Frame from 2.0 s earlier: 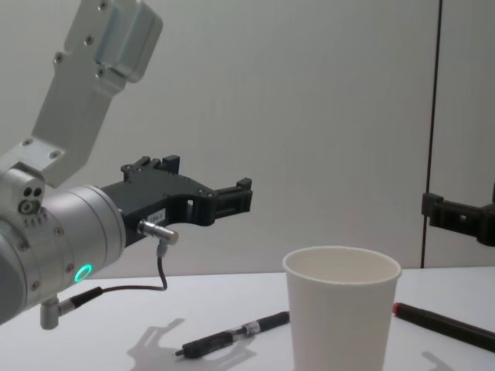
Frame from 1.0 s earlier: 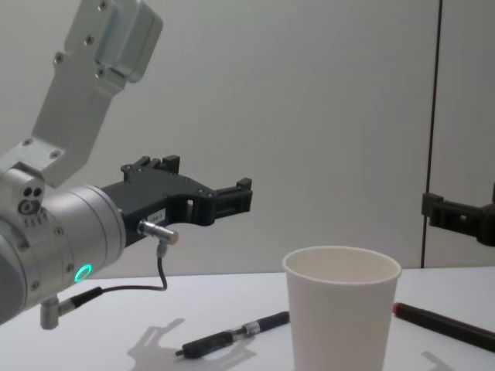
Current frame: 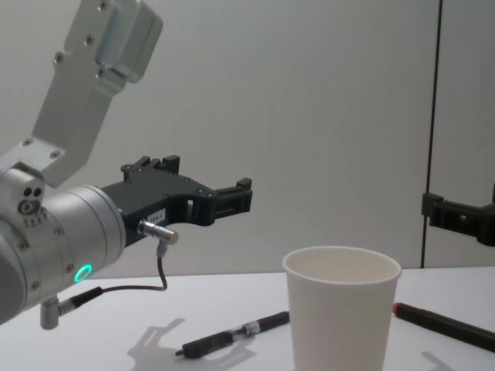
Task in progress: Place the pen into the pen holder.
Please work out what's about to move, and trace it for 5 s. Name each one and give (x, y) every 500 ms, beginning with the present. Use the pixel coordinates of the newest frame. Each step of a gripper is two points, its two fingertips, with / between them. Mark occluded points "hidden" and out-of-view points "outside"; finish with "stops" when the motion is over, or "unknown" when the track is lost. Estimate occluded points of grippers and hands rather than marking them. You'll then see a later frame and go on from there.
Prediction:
right gripper: (426, 204)/(493, 192) (425, 203)/(493, 191) (425, 202)/(493, 190) (424, 201)/(493, 189) (399, 184)/(459, 167) (408, 197)/(457, 178) (423, 242)/(466, 223) (424, 281)/(464, 263) (408, 300)/(447, 282) (402, 317)/(438, 299) (401, 322)/(433, 304)

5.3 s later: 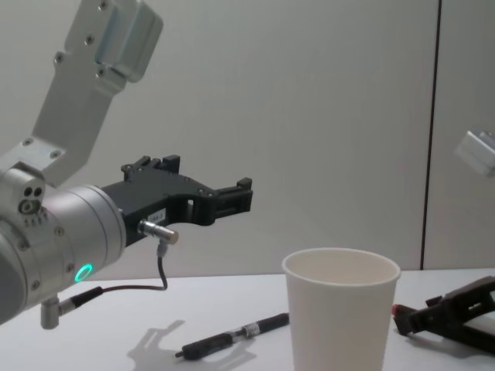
black marker with red ends: (459, 332) (459, 332) (459, 332) (459, 332) (459, 332) (459, 332) (459, 332) (458, 332) (453, 330) (449, 328) (416, 251)
right gripper: (400, 325)/(430, 307) (400, 325)/(428, 308) (402, 325)/(426, 309) (404, 325)/(424, 310) (406, 324)/(422, 311) (408, 322)/(421, 312) (411, 322)/(420, 313) (410, 321)/(419, 313) (404, 319)/(412, 311) (398, 316)/(406, 308) (362, 229)/(371, 223)

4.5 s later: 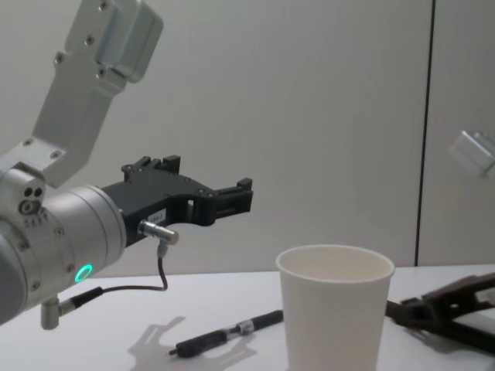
black marker with red ends: (449, 328) (416, 251) (398, 151) (394, 31) (383, 58) (376, 111) (375, 101) (372, 69) (360, 68) (330, 92) (287, 104)
right gripper: (398, 316)/(406, 308) (362, 229)/(371, 223) (347, 120)/(356, 115) (346, 0)/(355, 0) (335, 17)/(345, 14) (324, 66)/(333, 62) (326, 49)/(336, 45) (327, 15)/(337, 8) (315, 20)/(324, 5) (278, 46)/(285, 32) (229, 53)/(237, 46)

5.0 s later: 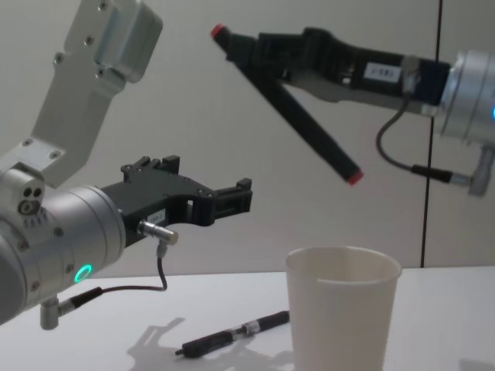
black marker with red ends: (287, 104) (277, 141) (303, 159) (302, 184) (298, 191) (293, 199) (291, 202) (291, 203) (296, 219) (299, 242) (300, 271)
white paper cup: (340, 321) (340, 321) (340, 321) (340, 321) (340, 321) (340, 321) (340, 321) (338, 321) (332, 315) (323, 310) (313, 307)
right gripper: (229, 53)/(237, 46) (216, 91)/(224, 85) (246, 111)/(254, 107) (248, 135)/(259, 130) (245, 143)/(257, 137) (242, 150)/(256, 145) (241, 154)/(255, 148) (241, 154)/(255, 149) (242, 166)/(258, 159) (239, 175)/(263, 168) (231, 177)/(270, 171)

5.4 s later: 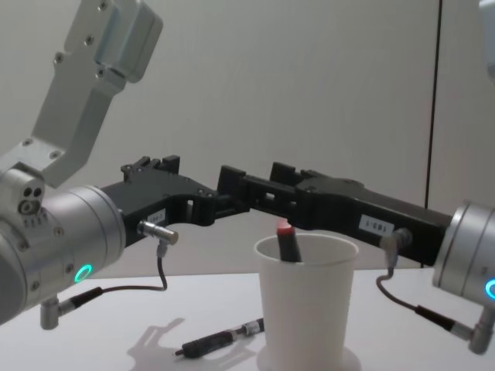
left gripper: (246, 186)/(173, 163) (246, 186)/(173, 163) (246, 186)/(173, 163) (246, 186)/(173, 163) (246, 186)/(173, 163) (246, 186)/(173, 163) (246, 186)/(173, 163) (245, 188)/(172, 166) (243, 190)/(171, 168) (214, 200)/(145, 175) (202, 214)/(138, 183)
right gripper: (224, 179)/(276, 174) outside outside outside outside outside outside outside (475, 18)/(493, 23) outside outside

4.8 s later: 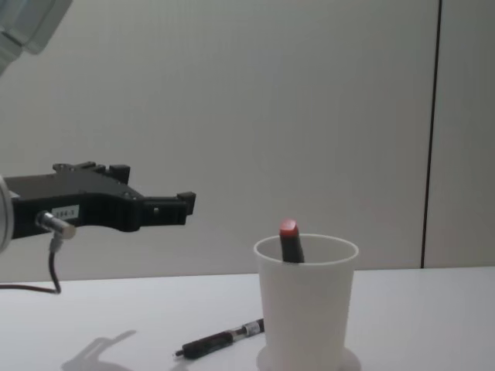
white paper cup: (305, 305) (305, 305) (305, 305) (305, 305) (305, 305) (307, 305) (309, 305) (313, 306) (316, 307) stops
left gripper: (189, 202)/(123, 174) (220, 230)/(161, 198) (234, 250)/(179, 215) (223, 262)/(168, 230) (235, 288)/(182, 259) (249, 301)/(197, 273) (262, 315)/(212, 287) (273, 326)/(224, 298) (277, 332)/(228, 304) (277, 338)/(228, 309) (274, 339)/(232, 313)

